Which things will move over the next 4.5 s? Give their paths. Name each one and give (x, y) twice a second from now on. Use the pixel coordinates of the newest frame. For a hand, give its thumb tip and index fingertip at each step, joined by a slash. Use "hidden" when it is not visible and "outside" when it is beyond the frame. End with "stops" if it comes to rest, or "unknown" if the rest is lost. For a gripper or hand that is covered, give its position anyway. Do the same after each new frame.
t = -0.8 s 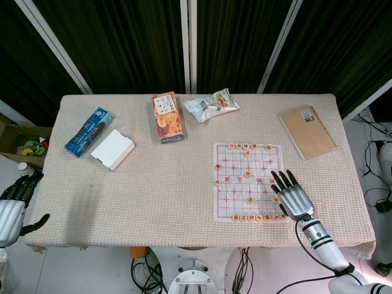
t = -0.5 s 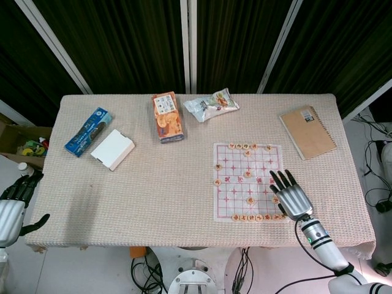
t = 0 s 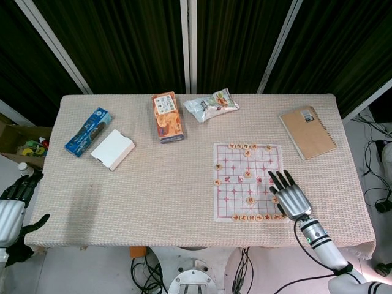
round wooden chess piece with red character: (276, 199) (276, 199) (275, 198) (273, 181) (274, 157) (272, 149) (270, 147) stops
right robot hand: (278, 204)/(271, 187) (277, 203)/(271, 189) (277, 203)/(271, 189) (276, 187)/(273, 175) (276, 162)/(274, 150) (274, 152)/(273, 139) (272, 150)/(270, 137) (271, 151)/(268, 134) (300, 169)/(299, 142) (341, 195)/(347, 162)

